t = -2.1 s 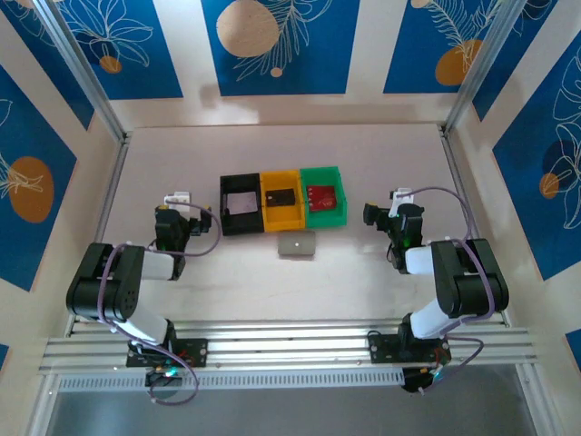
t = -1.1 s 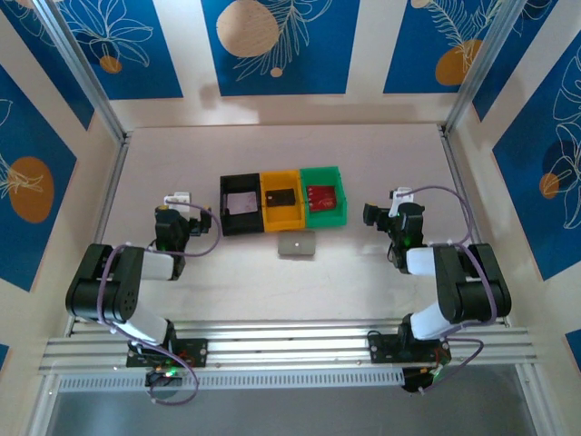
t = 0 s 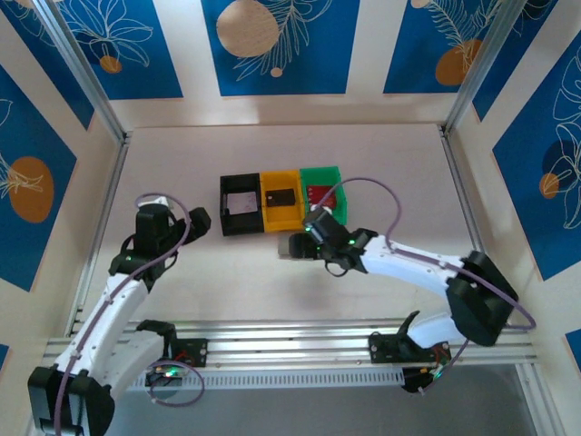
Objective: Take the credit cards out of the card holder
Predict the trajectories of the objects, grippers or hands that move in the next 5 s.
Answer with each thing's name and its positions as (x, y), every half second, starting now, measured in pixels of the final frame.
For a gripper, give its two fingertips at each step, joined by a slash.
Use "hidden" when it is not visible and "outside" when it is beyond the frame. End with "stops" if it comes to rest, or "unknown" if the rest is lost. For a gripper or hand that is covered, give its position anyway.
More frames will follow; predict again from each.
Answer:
grey card holder: (297, 243) (297, 243) (297, 243) (294, 245) (288, 253) (282, 262) (279, 265) (279, 270) (282, 275) (284, 273) (286, 269)
black credit card: hidden hidden hidden hidden hidden hidden hidden (287, 285) (291, 282) (297, 275) (298, 270)
robot's left gripper: (175, 229)/(203, 215) (187, 241)/(216, 230) (192, 243)/(220, 232) (198, 242)/(228, 234) (198, 245)/(230, 239) (200, 253)/(232, 245) (198, 255)/(228, 243) (198, 256)/(228, 243) (199, 257)/(228, 244) (205, 261)/(232, 249) (225, 264)/(252, 255)
robot's right gripper: (296, 243)/(321, 242) (288, 247)/(305, 244) (291, 244)/(305, 243) (292, 246)/(300, 245) (287, 252)/(288, 252) (284, 265)/(284, 265) (277, 262)/(277, 262) (287, 281)/(287, 280) (313, 279)/(313, 279) (311, 257)/(311, 257) (315, 258)/(318, 257)

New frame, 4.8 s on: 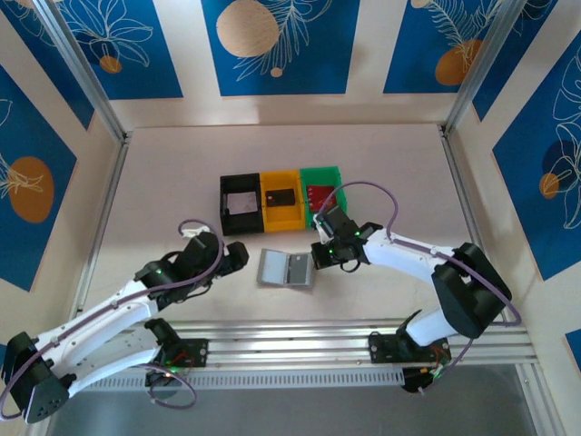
robot's left gripper: (214, 262)/(242, 252) (240, 260)/(268, 253) (260, 259)/(286, 253) (281, 254)/(301, 253) (286, 258)/(301, 257) (289, 265)/(300, 264) (288, 267)/(297, 267) (286, 268)/(294, 268) stops
robot's right gripper: (317, 257)/(317, 257) (313, 254)/(319, 253) (307, 262)/(307, 262) (306, 265)/(306, 266) stops

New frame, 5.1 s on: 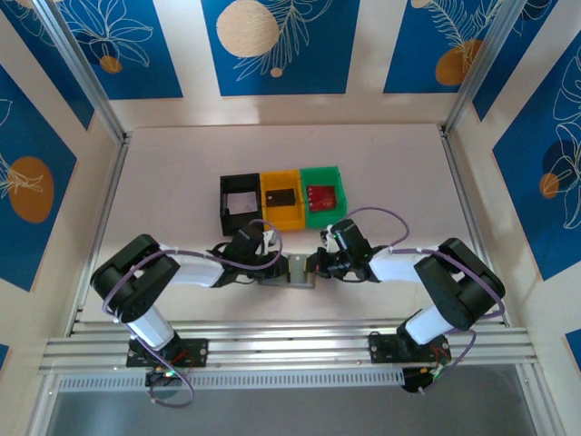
black credit card: (297, 270) (297, 270) (296, 270) (295, 270) (295, 270) (293, 267) (290, 266) (289, 266) (288, 264) (280, 259) (276, 266)
robot's left gripper: (289, 269)/(291, 268) (289, 269)/(290, 268) (289, 269)/(289, 269) (288, 267)/(289, 267) (288, 267)/(288, 267) (289, 265)/(291, 264) (291, 264)/(294, 264) (291, 264)/(291, 264) (286, 263)/(286, 263) (275, 256)/(275, 256) (271, 263)/(271, 263)

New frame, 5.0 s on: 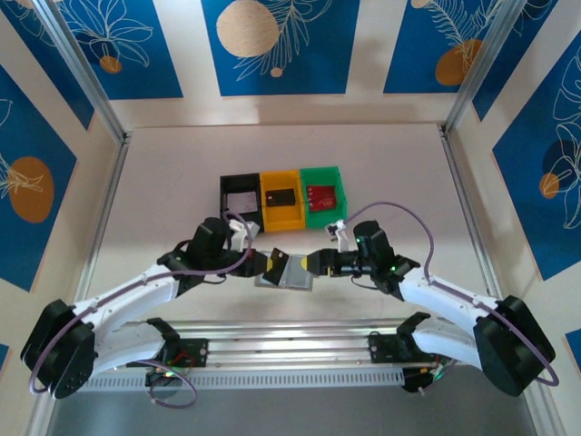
black credit card: (276, 266) (285, 264) (296, 265) (300, 266) (302, 268) (300, 277) (293, 293) (289, 300) (289, 300) (284, 293) (276, 272)
robot's left gripper: (271, 263)/(271, 263) (279, 260)/(279, 260) (290, 261)/(290, 261) (294, 264)/(294, 264) (287, 268)/(294, 268) (274, 260)/(286, 268) (272, 276)/(282, 284) (280, 281)/(285, 286) (283, 287)/(285, 289) (280, 285)/(280, 285) (265, 264)/(265, 264)
robot's right gripper: (302, 263)/(311, 263) (300, 272)/(306, 269) (301, 267)/(307, 264) (301, 266)/(303, 265) (302, 268)/(303, 268) (298, 277)/(298, 277) (293, 296)/(293, 296) (290, 300)/(290, 299) (289, 299)/(289, 299) (300, 277)/(301, 274) (323, 266)/(328, 263)

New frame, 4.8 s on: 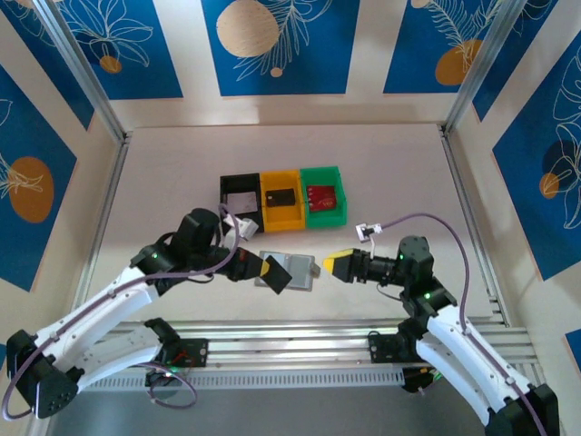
black credit card: (275, 274) (278, 267) (283, 265) (287, 263) (290, 261) (297, 240) (303, 205) (289, 195) (281, 190) stops
robot's left gripper: (267, 266)/(267, 267) (269, 262)/(269, 261) (275, 260)/(275, 260) (277, 259)/(277, 259) (276, 259)/(278, 258) (252, 240)/(271, 244) (202, 228)/(235, 233) (180, 231)/(216, 234) (173, 230)/(210, 232) stops
robot's right gripper: (323, 261)/(328, 257) (310, 270)/(316, 268) (299, 267)/(305, 265) (297, 265)/(301, 263) (298, 264)/(298, 264) (312, 242)/(313, 242) (313, 205)/(313, 205) (297, 192)/(297, 192) (283, 189)/(283, 189) stops

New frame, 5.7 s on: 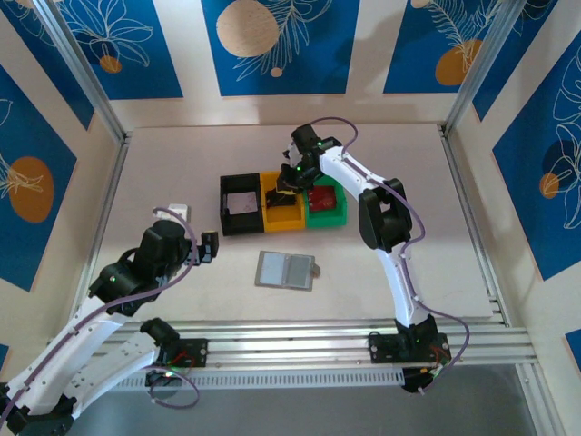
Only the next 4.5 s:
robot's left gripper: (172, 231)/(210, 233) (172, 231)/(210, 233) (172, 231)/(210, 233) (178, 232)/(214, 235) (208, 247)/(240, 252) (225, 264)/(257, 267) (227, 273)/(259, 275) (227, 278)/(259, 281) (230, 279)/(262, 282) (232, 280)/(264, 283)
robot's right gripper: (279, 191)/(282, 192) (279, 187)/(284, 188) (281, 177)/(286, 178) (288, 176)/(294, 177) (299, 256)/(307, 256) (297, 274)/(305, 275) stops

